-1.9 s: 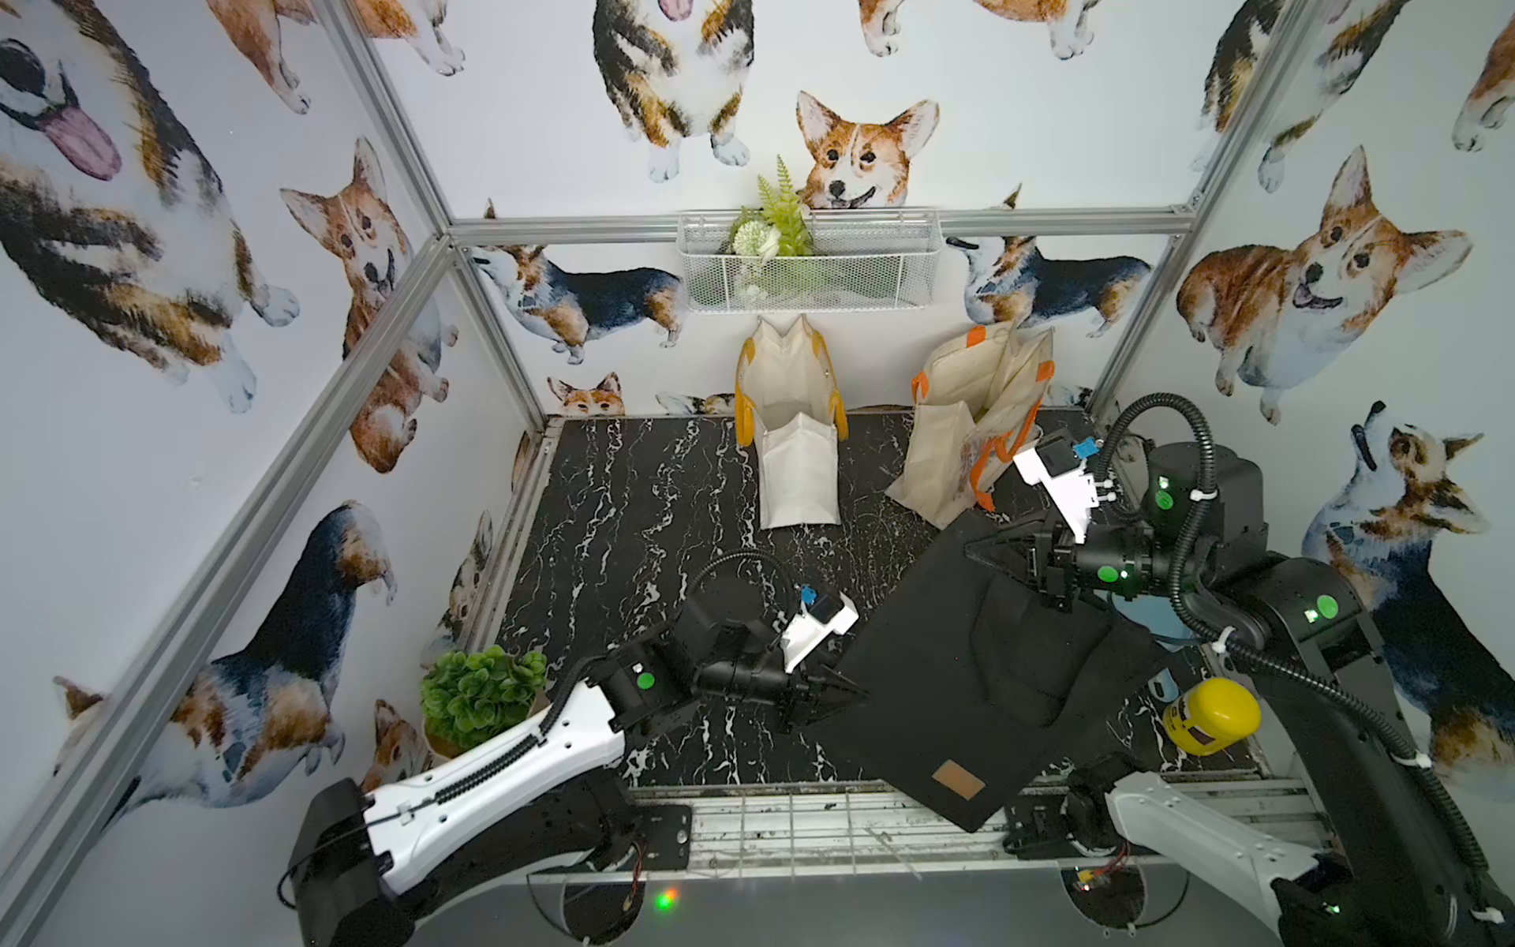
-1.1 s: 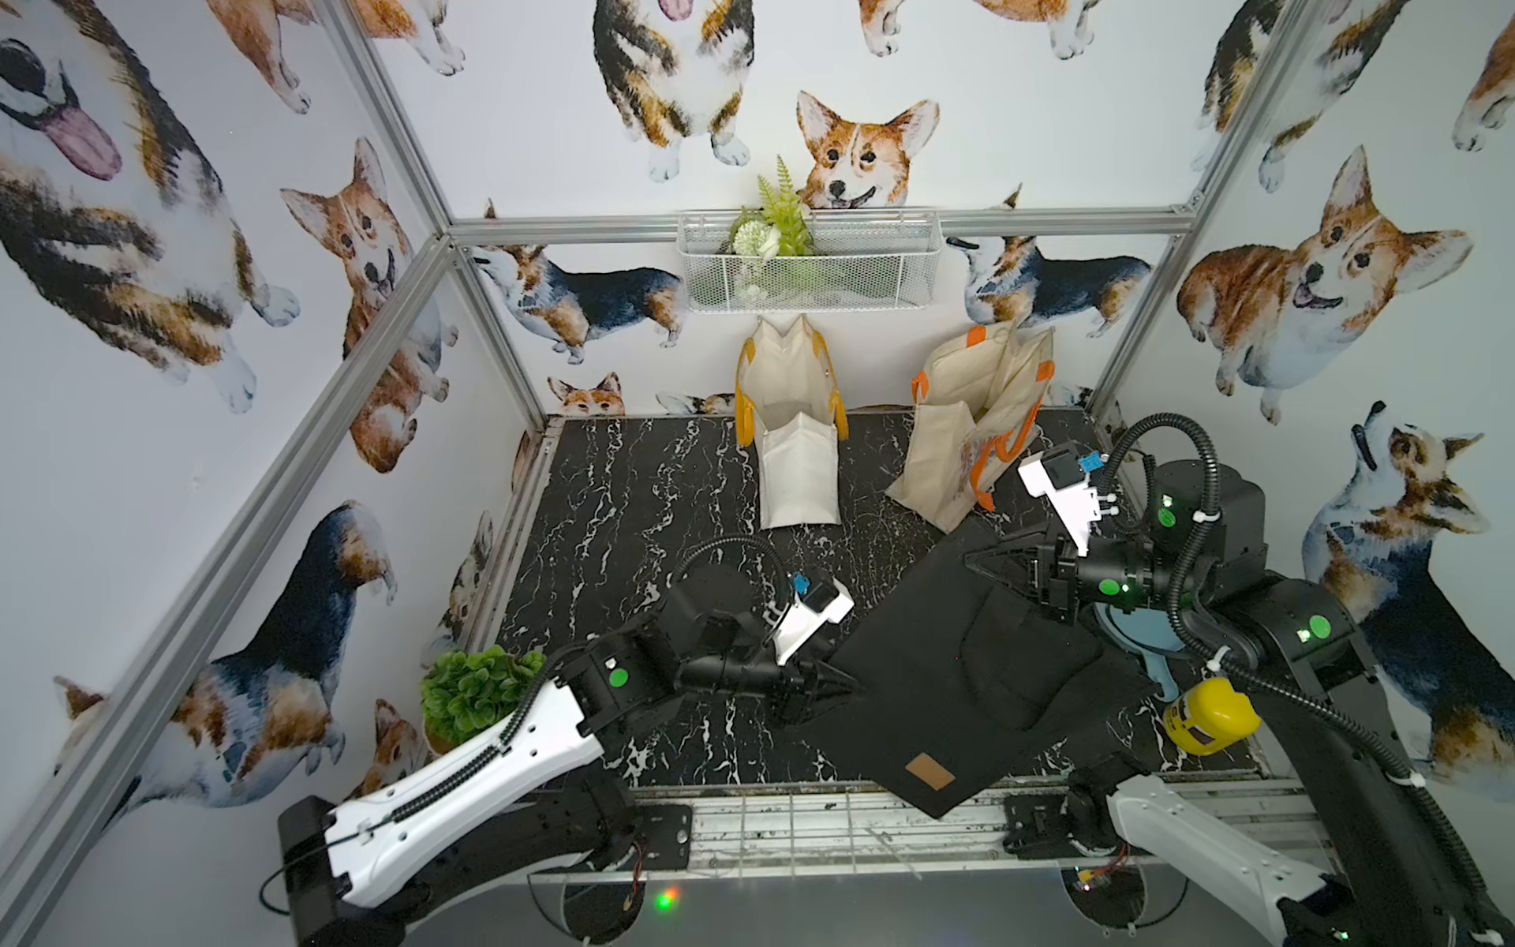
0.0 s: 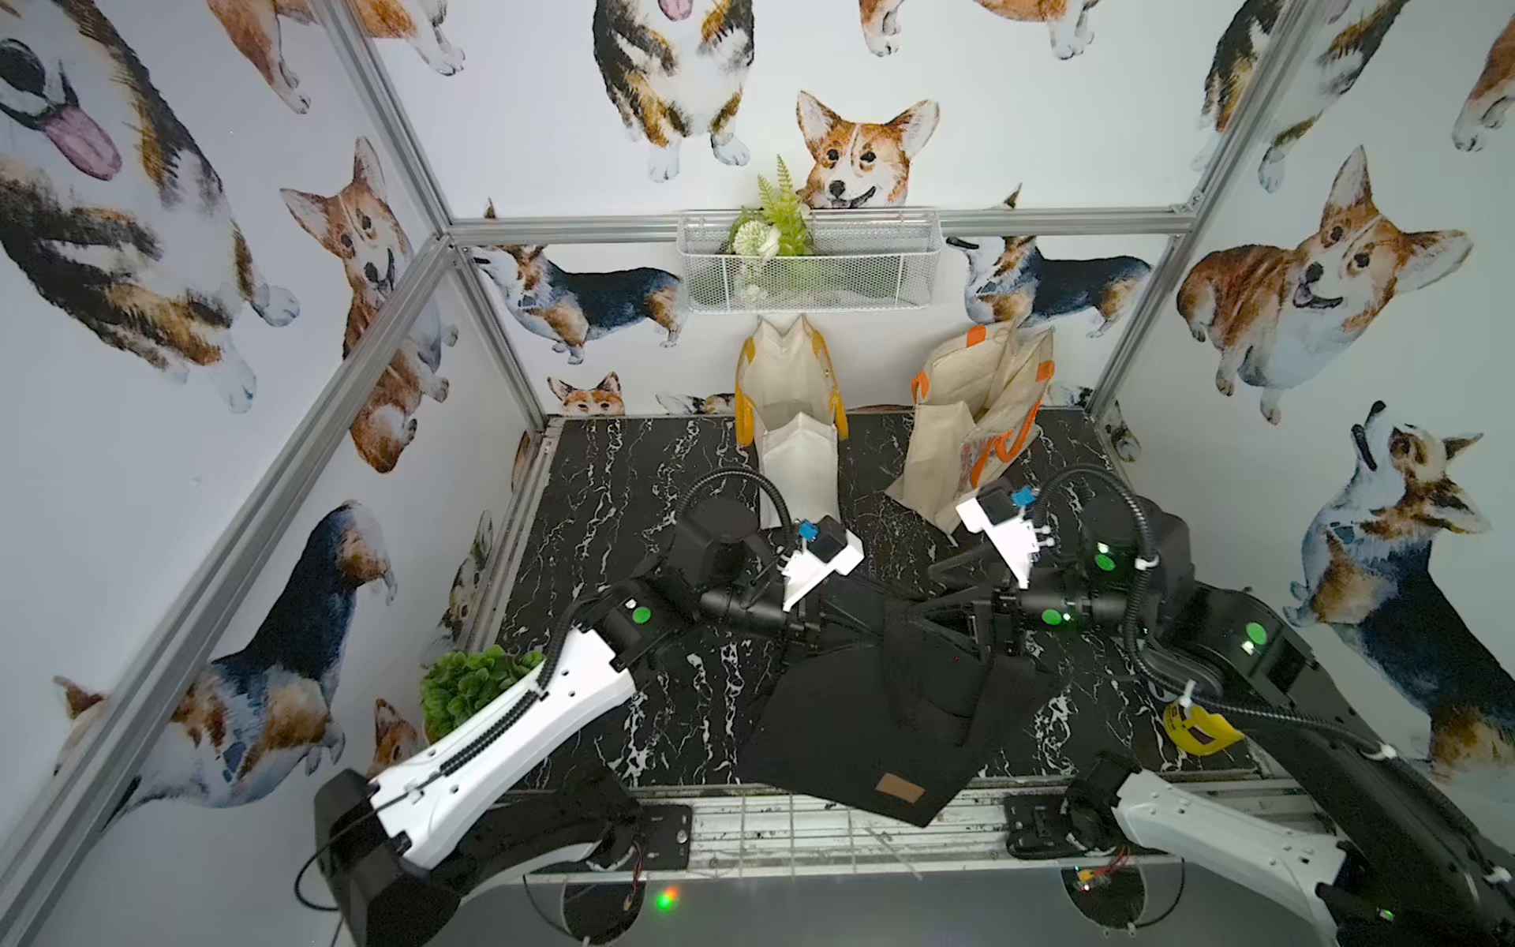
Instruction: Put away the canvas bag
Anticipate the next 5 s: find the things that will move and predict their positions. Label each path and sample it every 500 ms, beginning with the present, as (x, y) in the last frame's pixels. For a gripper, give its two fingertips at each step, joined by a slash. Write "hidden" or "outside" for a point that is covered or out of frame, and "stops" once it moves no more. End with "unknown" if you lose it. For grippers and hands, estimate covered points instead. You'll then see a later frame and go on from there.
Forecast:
black canvas bag: (895, 701) (873, 685) (852, 670) (821, 706) (821, 687) (832, 655) (856, 642) (870, 640) (868, 652) (865, 665) (862, 666)
robot's left gripper: (877, 640)/(877, 642) (825, 603)/(825, 605) (804, 657)/(804, 660) (791, 681)/(790, 684) (795, 650)/(794, 653) (815, 596)/(815, 599) (829, 574)/(828, 576) (828, 559)/(828, 561) (809, 576)/(811, 576) (811, 594)/(812, 593) (807, 595)/(814, 592)
robot's right gripper: (909, 612)/(927, 574) (969, 645)/(1002, 603) (948, 638)/(970, 579) (950, 657)/(952, 582) (952, 683)/(932, 612) (980, 717)/(953, 642) (956, 662)/(951, 601) (944, 599)/(945, 597) (905, 587)/(907, 587) (900, 583)/(902, 585) (892, 573)/(895, 574)

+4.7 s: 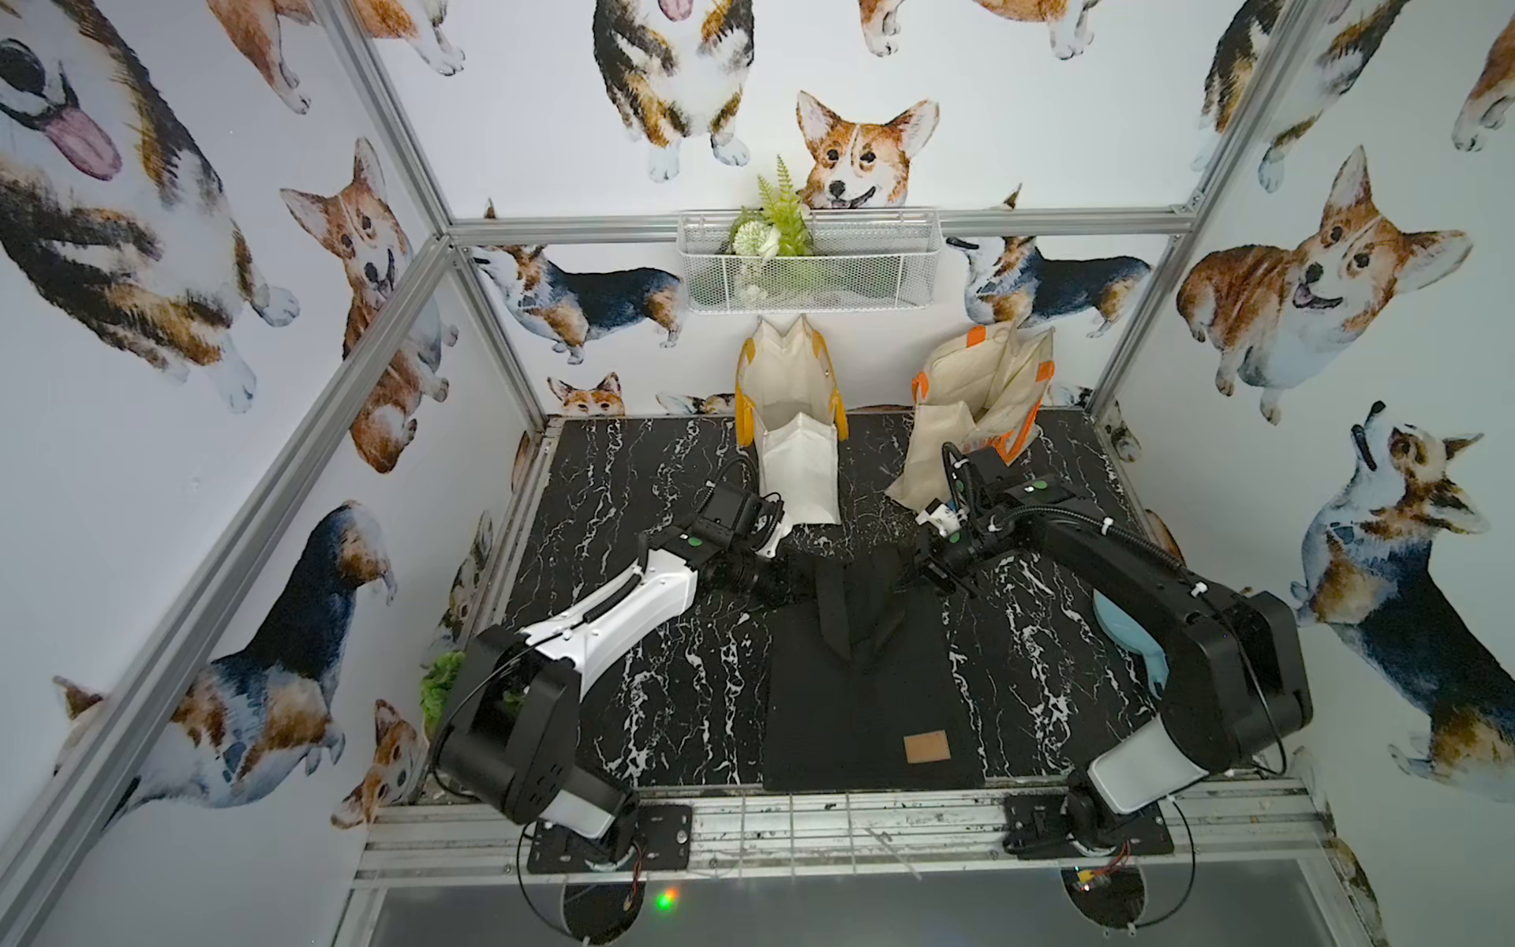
robot's left gripper: (812, 597)/(814, 596) (807, 583)/(807, 583) (803, 581)/(804, 581) (784, 603)/(802, 593) (769, 604)/(790, 596) (809, 677)/(827, 673) (813, 728)/(816, 727) (807, 731)/(809, 730) (841, 598)/(843, 598) (848, 580)/(848, 580) (833, 601)/(833, 601)
robot's right gripper: (896, 584)/(898, 586) (888, 562)/(890, 564) (901, 573)/(903, 575) (905, 578)/(912, 590) (915, 551)/(941, 576) (894, 656)/(904, 661) (877, 705)/(878, 706) (894, 701)/(895, 702) (888, 570)/(889, 571) (867, 583)/(868, 583) (869, 593)/(869, 593)

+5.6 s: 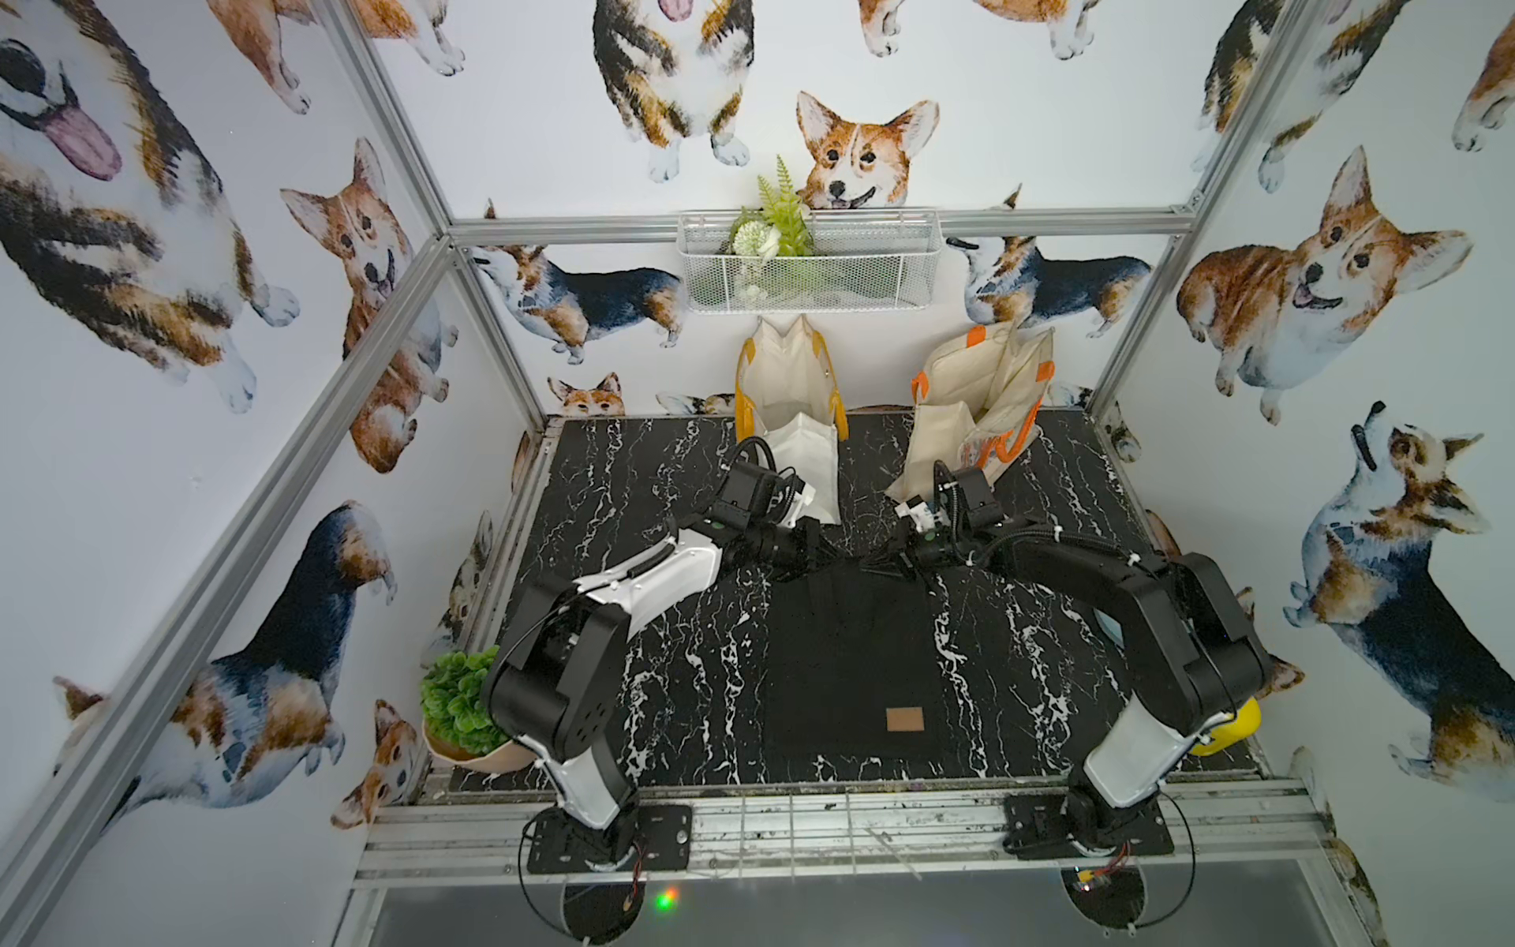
black canvas bag: (855, 658) (850, 653) (838, 649) (836, 646) (837, 646) (836, 645) stops
robot's left gripper: (842, 560)/(843, 559) (816, 679)/(816, 679) (820, 697)/(820, 697) (818, 696)/(818, 696) (794, 716)/(794, 716) (796, 733)/(796, 732) (818, 731)/(818, 731) (818, 728)/(818, 728) (816, 623)/(816, 623) (767, 681)/(785, 674) (767, 698)/(785, 691)
robot's right gripper: (863, 564)/(863, 564) (858, 682)/(859, 682) (842, 664)/(842, 664) (847, 664)/(847, 664) (860, 681)/(860, 681) (842, 718)/(842, 718) (827, 704)/(827, 704) (821, 692)/(821, 693) (866, 612)/(868, 613) (935, 665)/(959, 673) (921, 698)/(941, 704)

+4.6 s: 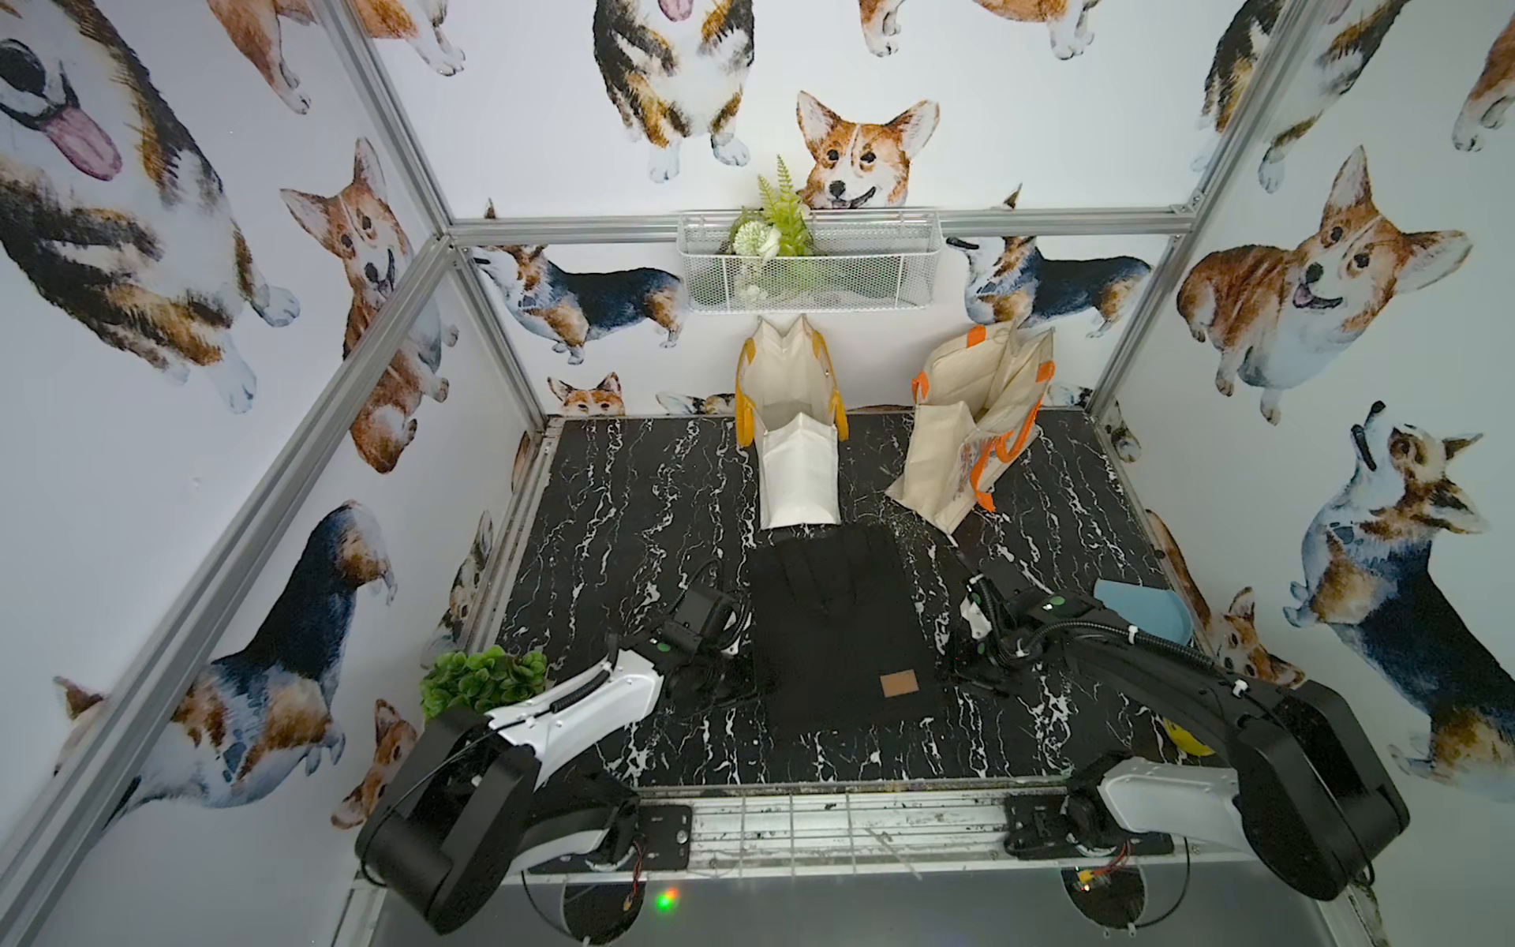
black canvas bag: (840, 630) (837, 634) (832, 644) (828, 658) stops
robot's left gripper: (763, 690)/(781, 683) (768, 697)/(783, 691) (758, 713)/(770, 708) (751, 728)/(765, 722) (754, 723)/(769, 717) (749, 706)/(767, 696) (760, 621)/(778, 612) (758, 496)/(781, 493) (765, 449)/(784, 445) (785, 434)/(786, 434) (776, 416)/(777, 416)
robot's right gripper: (937, 676)/(959, 684) (919, 703)/(936, 708) (916, 734)/(927, 737) (917, 744)/(928, 747) (919, 746)/(932, 749) (926, 709)/(952, 715) (925, 684)/(953, 684) (934, 682)/(961, 686) (936, 683)/(963, 690) stops

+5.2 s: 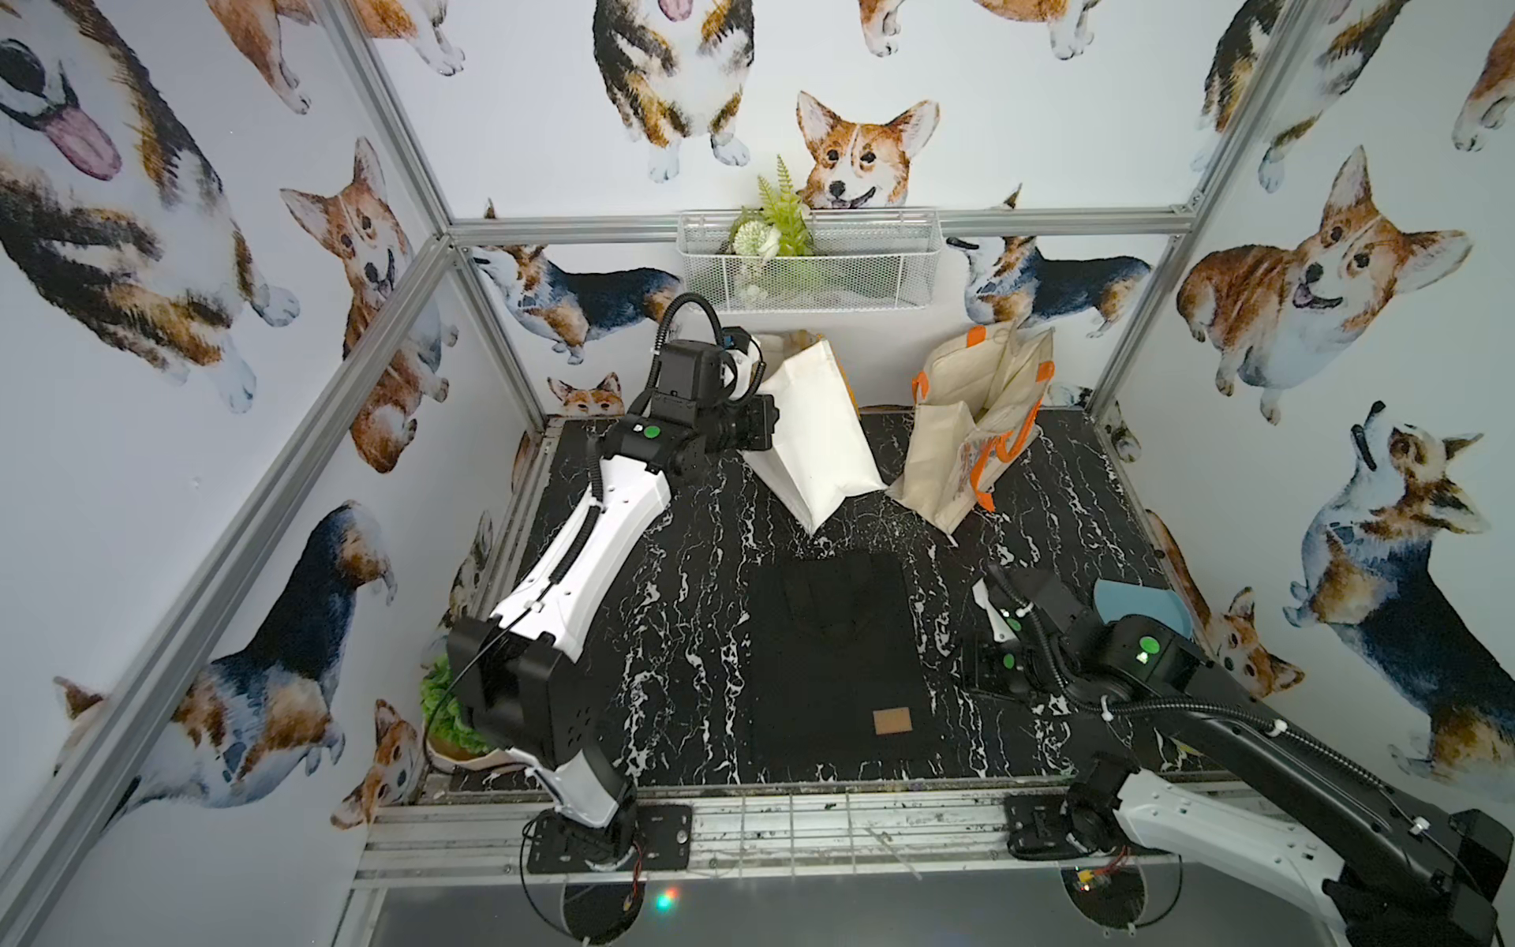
white canvas bag with yellow handles: (802, 429) (814, 526) (836, 563) (833, 608) (815, 626) (811, 630) stops
robot's left gripper: (778, 413)/(779, 413) (809, 488)/(810, 488) (835, 571)/(836, 572) (830, 647)/(832, 648) (791, 622)/(819, 644) (699, 599)/(739, 607) (676, 586)/(712, 581) (670, 580)/(695, 569) (720, 569)/(742, 561) (742, 575)/(763, 568) (771, 584)/(793, 578)
robot's right gripper: (940, 669)/(965, 675) (989, 594)/(1015, 598) (1033, 605)/(1062, 610) (1021, 611)/(1051, 617) (991, 566)/(1022, 570) (932, 550)/(961, 554) (866, 455)/(893, 462) (847, 445)/(873, 455) (793, 497)/(820, 504) (772, 521)/(801, 525) (768, 529)/(799, 527)

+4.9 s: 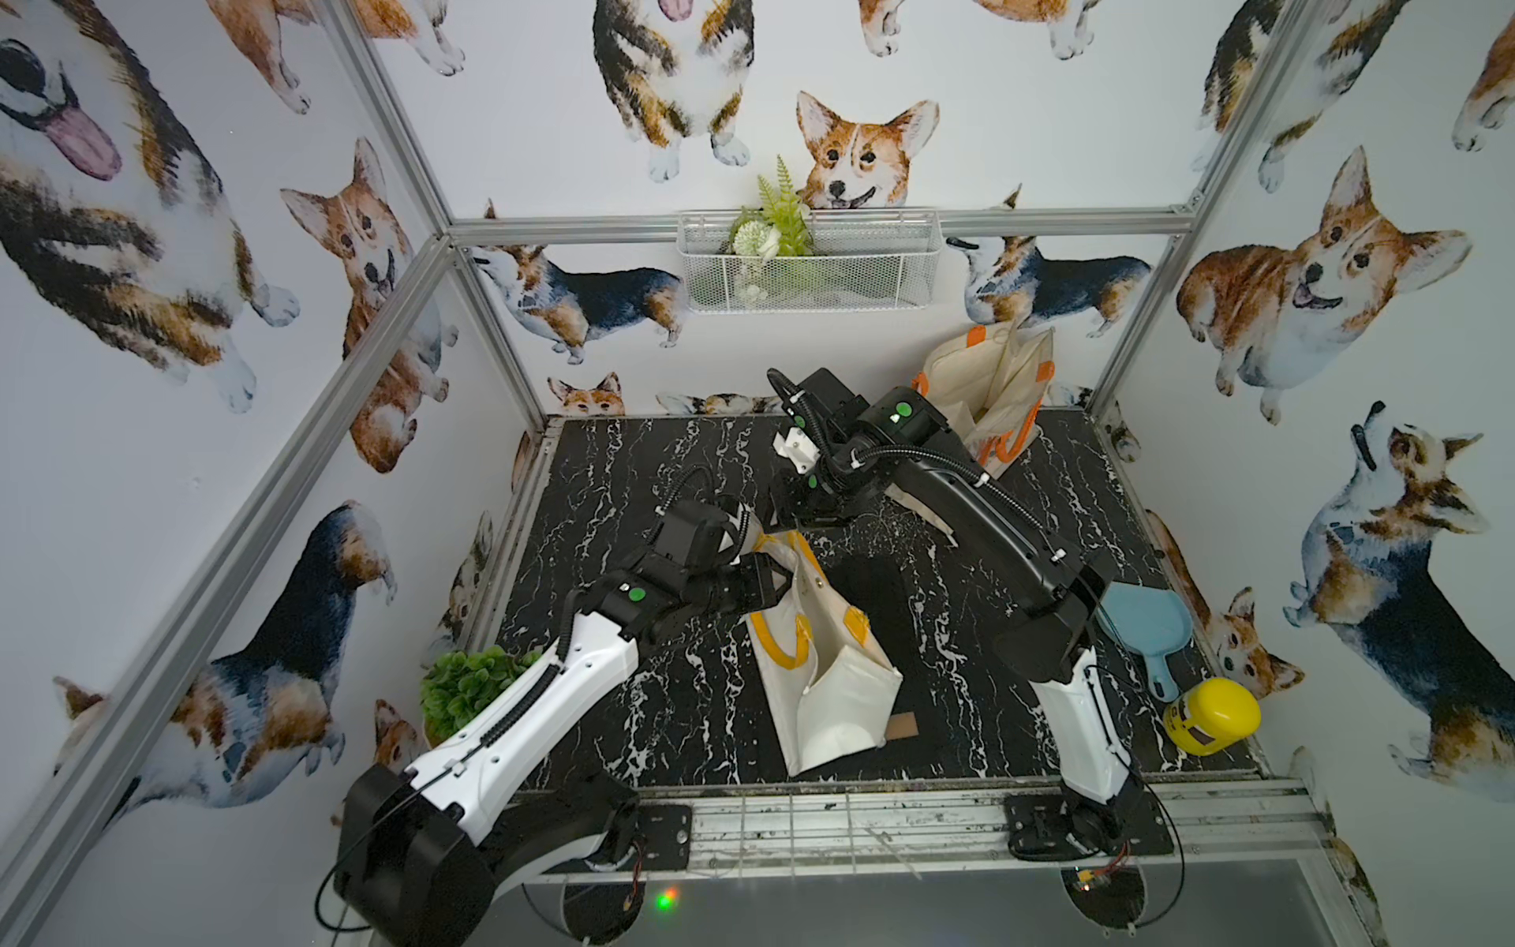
white canvas bag with yellow handles: (817, 639) (817, 639) (821, 631) (845, 632) (894, 656) (926, 676) (902, 679) stops
robot's left gripper: (771, 585)/(793, 579) (775, 583)/(797, 577) (770, 579)/(793, 573) (731, 583)/(758, 582) (735, 598)/(761, 598) (736, 604)/(761, 603) (740, 617)/(764, 616) (735, 652)/(752, 651) (764, 640)/(776, 639) (774, 635)/(787, 634) (790, 611)/(803, 611)
robot's right gripper: (766, 528)/(797, 528) (768, 544)/(800, 535) (792, 563)/(799, 559) (853, 531)/(855, 530) (928, 606)/(930, 602) (914, 624)/(914, 622) (902, 647)/(911, 608) (829, 570)/(867, 523) (778, 578)/(818, 544) (793, 625)/(828, 592) (803, 614)/(829, 590)

